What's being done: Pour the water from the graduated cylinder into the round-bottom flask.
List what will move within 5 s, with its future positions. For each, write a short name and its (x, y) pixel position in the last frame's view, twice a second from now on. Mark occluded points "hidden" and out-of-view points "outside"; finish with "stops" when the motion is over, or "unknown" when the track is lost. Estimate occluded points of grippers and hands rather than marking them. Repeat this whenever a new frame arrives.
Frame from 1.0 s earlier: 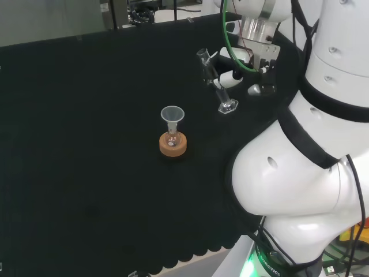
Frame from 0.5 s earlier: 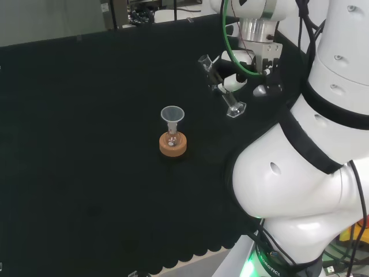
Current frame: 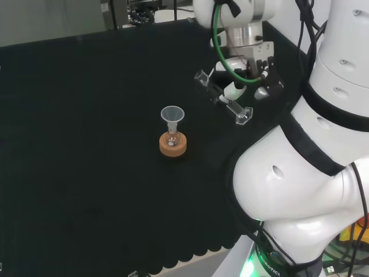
glass graduated cylinder: (222, 96) (219, 103) (215, 103) (216, 109) (215, 109) (217, 109) (218, 109) (219, 108) (219, 108) (217, 107) (214, 107)
robot's hand: (215, 102) (213, 111) (208, 109) (211, 116) (211, 117) (212, 117) (215, 117) (216, 116) (214, 116) stops

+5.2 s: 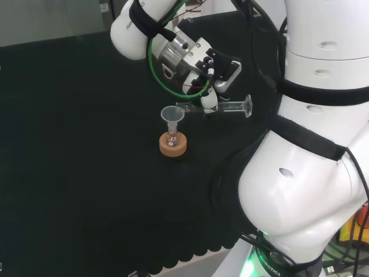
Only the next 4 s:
glass graduated cylinder: (213, 107) (210, 106) (212, 103) (211, 103) (209, 103) (209, 103) (210, 102) (214, 100) (217, 98)
robot's hand: (211, 115) (209, 114) (211, 112) (210, 111) (208, 111) (208, 110) (208, 110) (213, 109) (213, 105)

